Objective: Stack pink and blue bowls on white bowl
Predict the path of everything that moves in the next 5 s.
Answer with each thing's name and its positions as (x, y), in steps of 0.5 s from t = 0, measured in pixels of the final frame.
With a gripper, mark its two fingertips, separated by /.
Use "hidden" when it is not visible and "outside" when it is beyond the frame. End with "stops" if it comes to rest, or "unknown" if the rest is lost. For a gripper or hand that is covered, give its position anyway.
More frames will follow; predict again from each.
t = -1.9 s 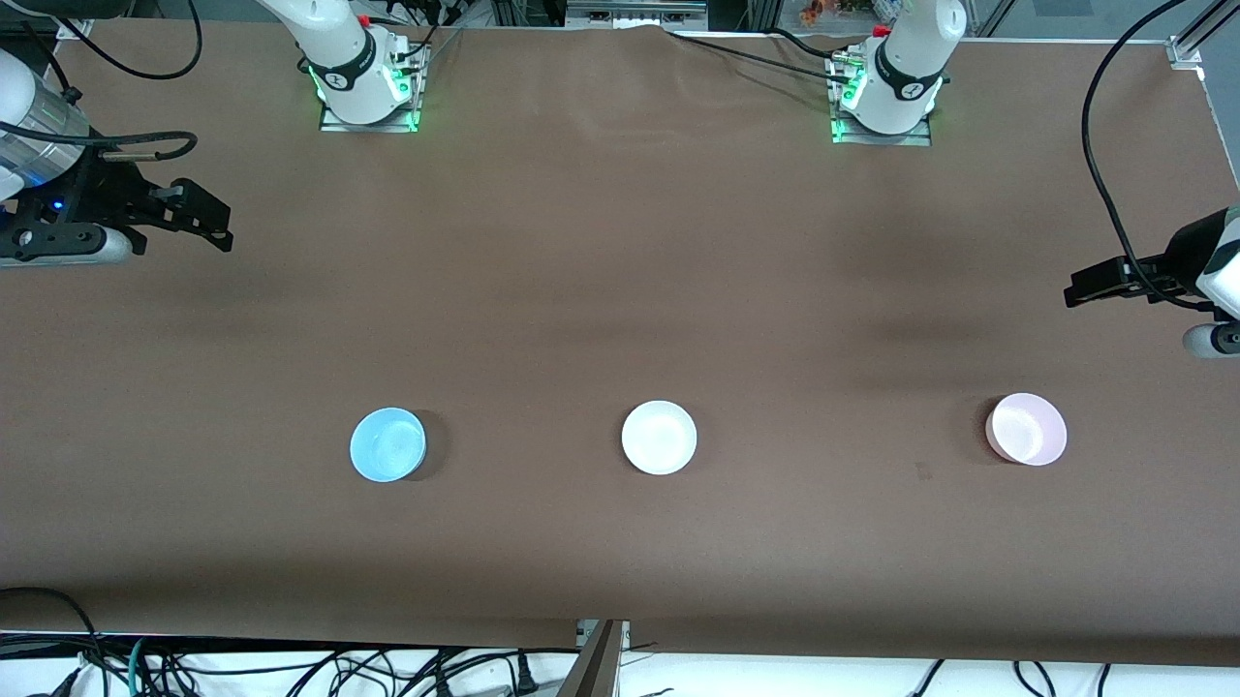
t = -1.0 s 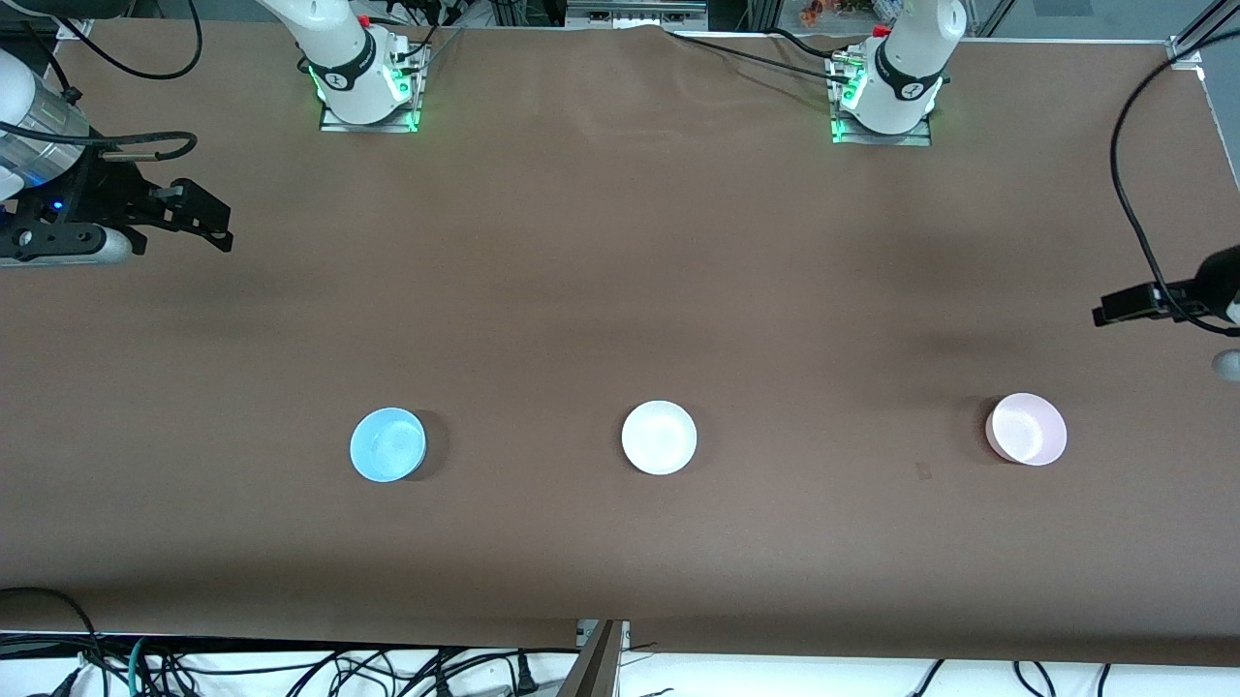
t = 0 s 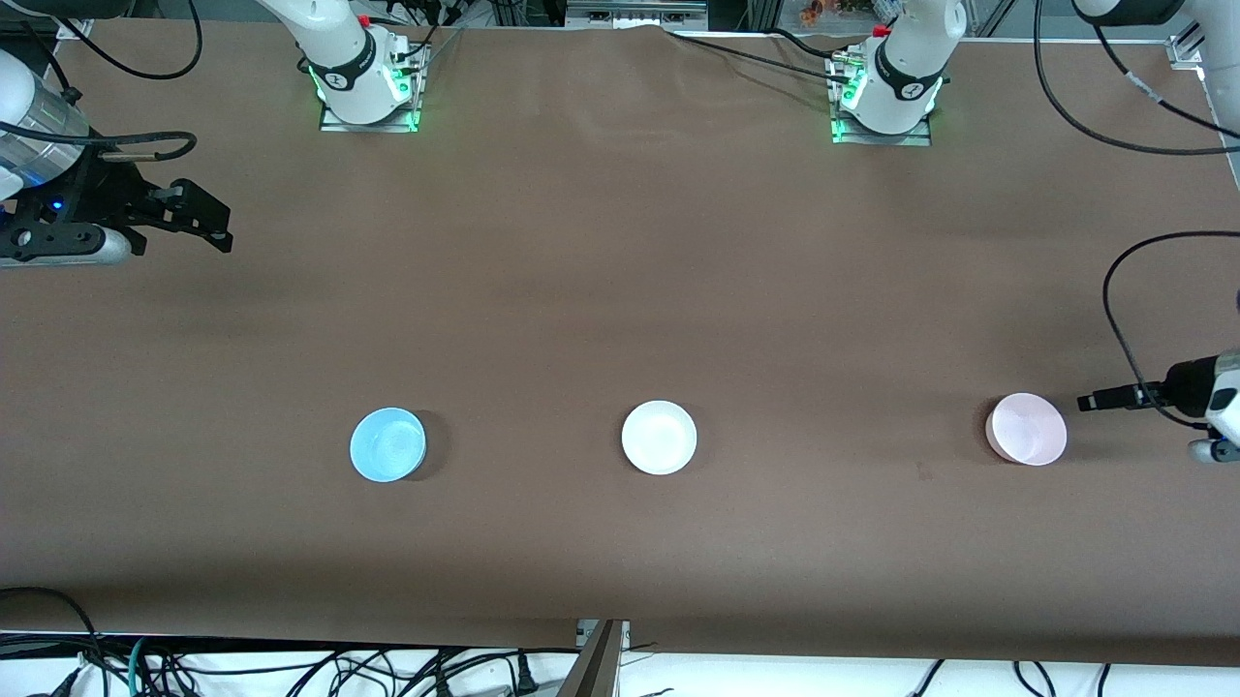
pink bowl: (1027, 428) (1027, 428) (1027, 428) (1018, 429) (979, 433) (833, 440) (711, 441) (671, 438) (664, 433) stops
robot's left gripper: (1082, 404)/(1127, 400) (1056, 424)/(1098, 420) (1043, 430)/(1076, 428) (1051, 429)/(1053, 429) (1022, 436)/(1023, 436) (860, 437)/(861, 437) (734, 434)/(736, 433) (696, 426)/(698, 426) stops
robot's right gripper: (147, 248)/(225, 246) (148, 251)/(227, 249) (148, 252)/(226, 250) (148, 254)/(227, 252) (152, 258)/(230, 256) (184, 309)/(256, 308) (216, 337)/(282, 335) (281, 401)/(339, 396) (319, 433)/(372, 429) (327, 448)/(372, 444) (346, 447)/(359, 446)

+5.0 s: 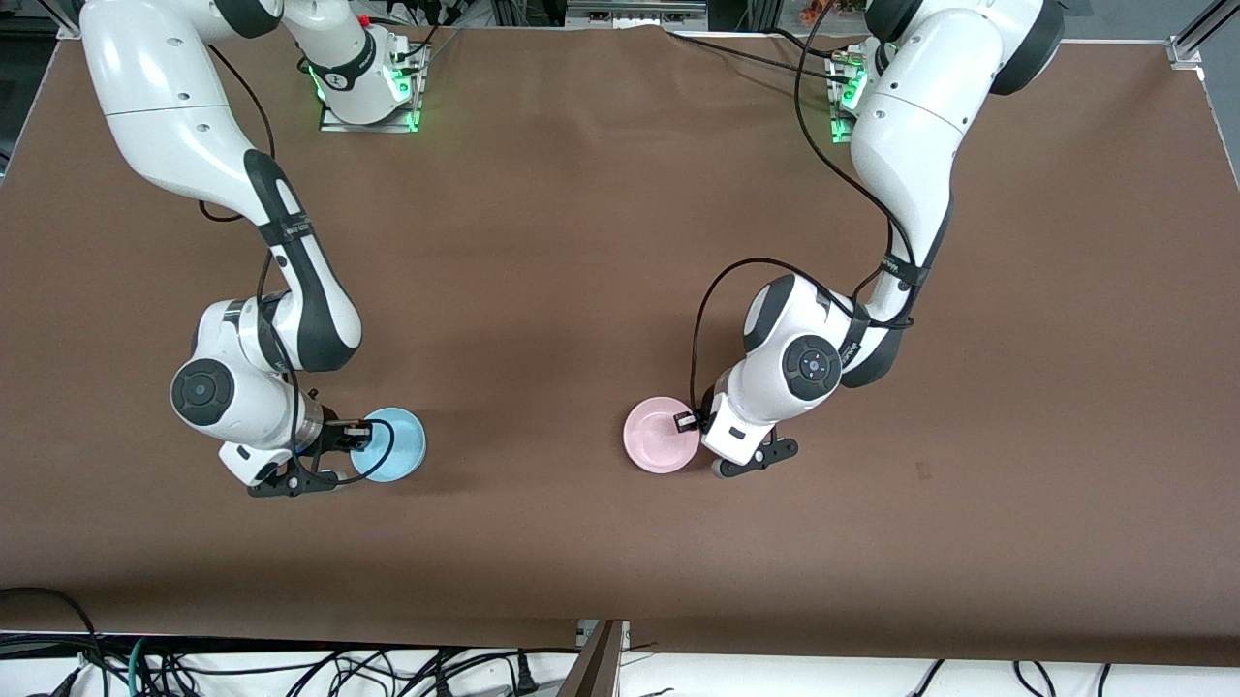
blue bowl: (387, 445) (389, 443) (473, 430) (557, 416) (638, 404) (650, 424) (658, 434) stops
robot's left gripper: (689, 423)/(692, 422) (687, 432)/(722, 419) (852, 431)/(907, 416) (1010, 357)/(1078, 347) (1043, 302)/(1117, 292) (1015, 294)/(1090, 289) stops
robot's right gripper: (347, 447)/(359, 446) (353, 448)/(354, 448) (391, 442)/(392, 442) (504, 414)/(506, 414) (604, 396)/(606, 397) (618, 423)/(619, 423) (626, 421)/(627, 421) stops

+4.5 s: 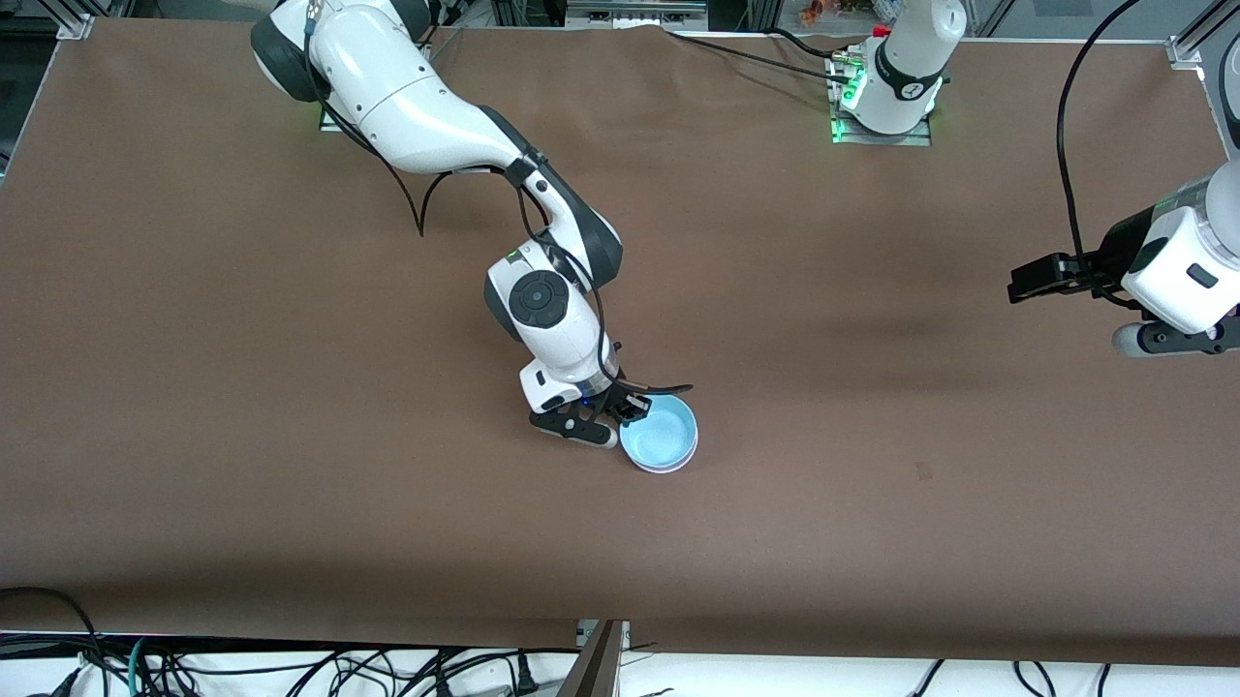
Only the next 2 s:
robot's right gripper: (623, 422)/(624, 422) (616, 420)/(632, 424) (590, 414)/(640, 428) (415, 398)/(476, 412) (223, 279)/(291, 283)

